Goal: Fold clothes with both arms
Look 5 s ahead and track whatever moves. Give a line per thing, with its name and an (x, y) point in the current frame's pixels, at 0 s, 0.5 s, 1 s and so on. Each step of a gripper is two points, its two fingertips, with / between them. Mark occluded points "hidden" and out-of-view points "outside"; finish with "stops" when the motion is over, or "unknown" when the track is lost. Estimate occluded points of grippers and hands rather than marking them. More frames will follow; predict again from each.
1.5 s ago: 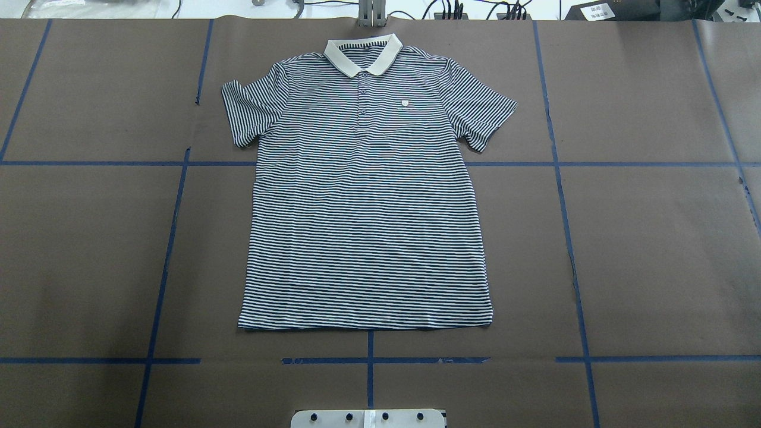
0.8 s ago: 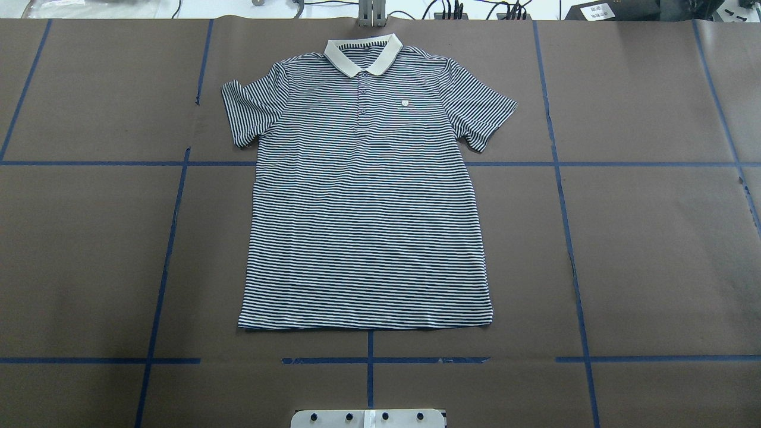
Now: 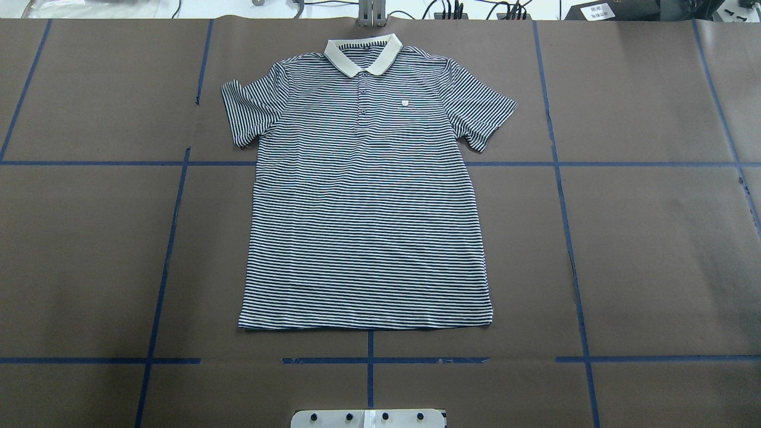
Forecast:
robot's right gripper: outside (643, 125)/(683, 126) (525, 92)/(562, 101) (499, 96)/(528, 105) (503, 99)/(524, 106) (504, 102)/(524, 108) (513, 104)/(513, 104) (452, 100)/(452, 100) (415, 99)/(415, 99) (416, 91)/(416, 91) (400, 79)/(426, 86)

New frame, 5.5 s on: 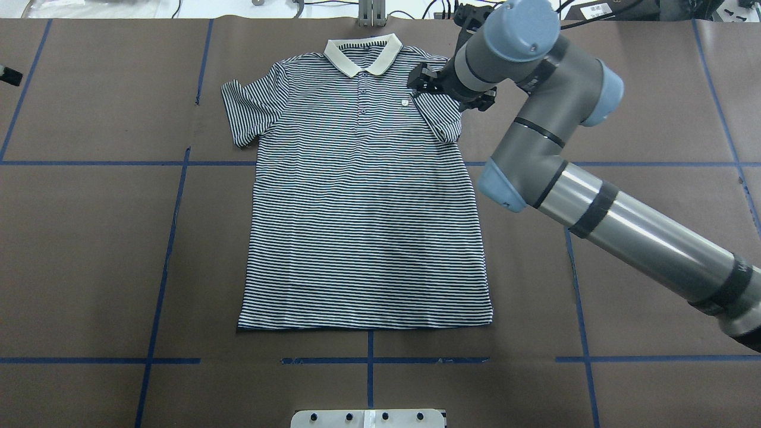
robot's left gripper: outside/(29, 83) (152, 73)/(187, 79) (190, 81)/(217, 89) (213, 87)/(233, 93) (218, 84)/(236, 89) (222, 87)/(240, 93) (234, 86)/(235, 87) (240, 80)/(240, 80) (294, 95)/(295, 95) (299, 85)/(299, 85) (304, 81)/(305, 81)
robot's right gripper: (419, 93)/(460, 106) (479, 100)/(520, 113) (498, 108)/(540, 120) (499, 108)/(541, 121) (502, 110)/(544, 122) (504, 110)/(546, 122) (506, 110)/(547, 122) (507, 112)/(548, 124) (512, 117)/(553, 128) (516, 121)/(554, 132) (510, 118)/(548, 130)

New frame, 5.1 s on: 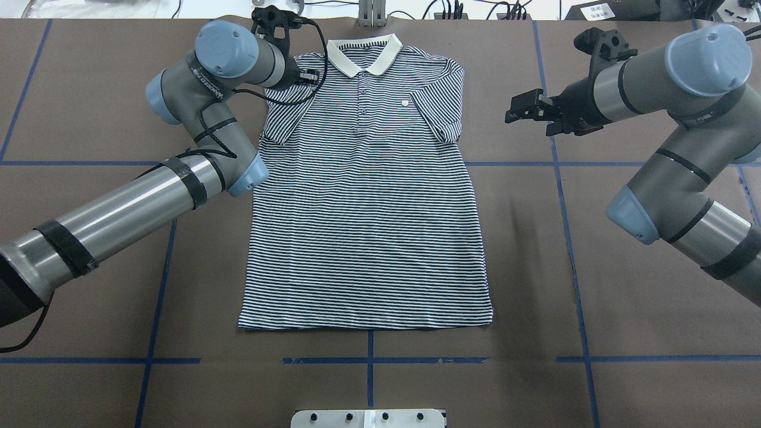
robot's left gripper: (304, 80)/(307, 81) (301, 103)/(324, 105) (248, 154)/(273, 157) (235, 161)/(263, 164) (235, 161)/(263, 164) (234, 161)/(262, 163) (221, 186)/(251, 184) (231, 296)/(262, 288) (230, 333)/(261, 326) (231, 334)/(257, 328) (236, 333)/(250, 330)
robot's right gripper: (507, 119)/(545, 131) (465, 159)/(505, 176) (440, 242)/(486, 263) (462, 290)/(498, 309) (473, 306)/(503, 323) (486, 317)/(488, 318) (486, 321)/(487, 322) stops

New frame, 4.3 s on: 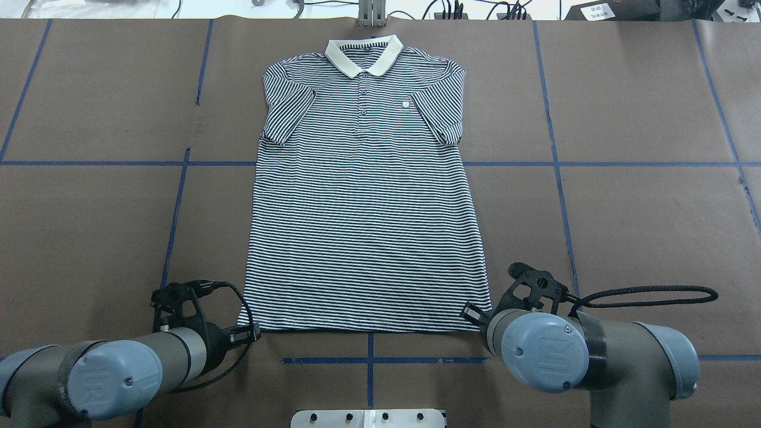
robot's left gripper: (229, 334)/(258, 327) (236, 333)/(250, 329) (239, 332)/(249, 330) (244, 331)/(247, 331) (249, 329)/(249, 329) (243, 327)/(248, 326) (235, 326)/(252, 322) (236, 325)/(251, 322) (235, 323)/(250, 320) (239, 322)/(249, 320) (249, 321)/(250, 321)

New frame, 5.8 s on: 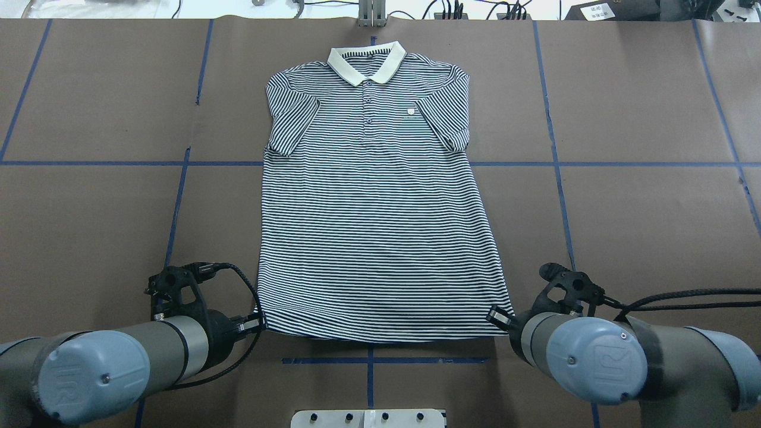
striped polo shirt: (376, 202) (376, 225) (377, 243) (375, 206) (375, 184) (373, 176) stops
robot's left gripper: (257, 323)/(258, 323) (247, 387)/(247, 387) (253, 364)/(254, 364) (256, 236)/(257, 236) (248, 161)/(249, 160) (253, 147)/(254, 147) (256, 139)/(256, 139) (258, 138)/(260, 137) (255, 138)/(266, 135) stops
robot's right gripper: (514, 329)/(515, 330) (532, 365)/(533, 366) (521, 337)/(522, 337) (491, 230)/(492, 231) (489, 153)/(490, 153) (483, 118)/(484, 118) (478, 114)/(479, 114) (479, 114)/(479, 114) (471, 112)/(474, 113) (465, 137)/(484, 146) (468, 192)/(491, 207)

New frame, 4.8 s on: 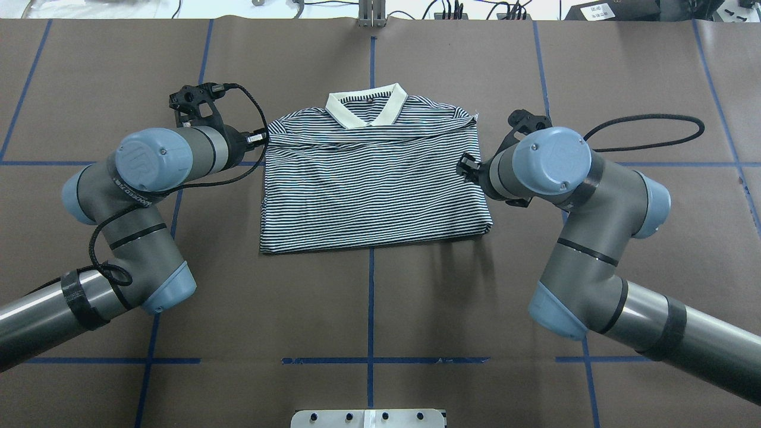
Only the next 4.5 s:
striped polo shirt: (373, 174) (373, 174) (373, 174) (373, 174) (383, 185) (397, 204) (434, 287) (439, 298) stops
robot's left gripper: (252, 141)/(264, 138) (251, 142)/(263, 139) (251, 142)/(262, 138) (250, 141)/(262, 138) (251, 141)/(262, 137) (257, 139)/(268, 135) (275, 154)/(287, 149) (282, 203)/(299, 195) (286, 265)/(310, 255) (287, 279)/(311, 269)
robot's right gripper: (468, 176)/(492, 190) (471, 209)/(492, 223) (477, 214)/(494, 227) (478, 215)/(491, 226) (487, 220)/(488, 221) (503, 277)/(503, 278) (527, 397)/(529, 397) (512, 368)/(548, 388) (499, 282)/(548, 314) (494, 271)/(542, 303)

